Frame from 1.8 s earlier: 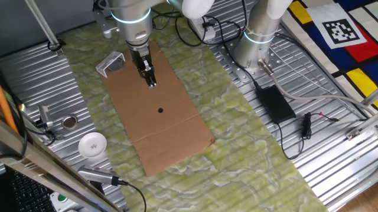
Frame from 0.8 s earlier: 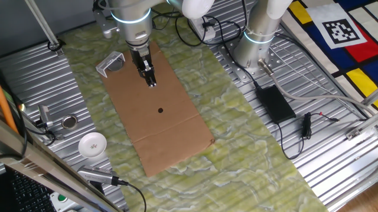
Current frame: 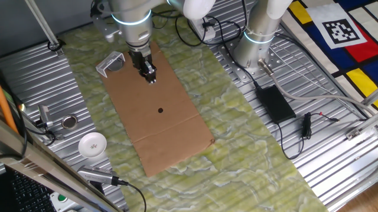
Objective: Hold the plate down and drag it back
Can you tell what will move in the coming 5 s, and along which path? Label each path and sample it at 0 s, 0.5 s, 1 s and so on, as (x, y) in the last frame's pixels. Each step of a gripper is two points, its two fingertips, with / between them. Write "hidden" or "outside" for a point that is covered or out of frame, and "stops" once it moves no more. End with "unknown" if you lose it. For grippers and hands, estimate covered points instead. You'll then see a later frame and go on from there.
gripper: (151, 83)/(141, 72) (147, 80)/(144, 77) (137, 81)/(137, 81) (125, 74)/(125, 74) (121, 67)/(121, 67) stops

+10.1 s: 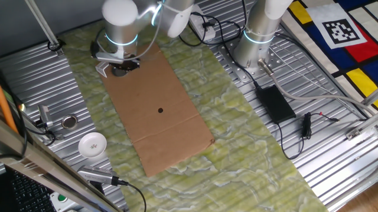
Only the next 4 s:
gray round plate: (119, 71) (120, 71) (123, 72) (125, 72) (128, 74) (130, 75) (132, 76) stops
gripper: (126, 72)/(126, 72) (128, 72)/(128, 72) (130, 72)/(130, 72) (133, 74)/(133, 74) (135, 76)/(135, 76) (137, 78)/(137, 78) stops

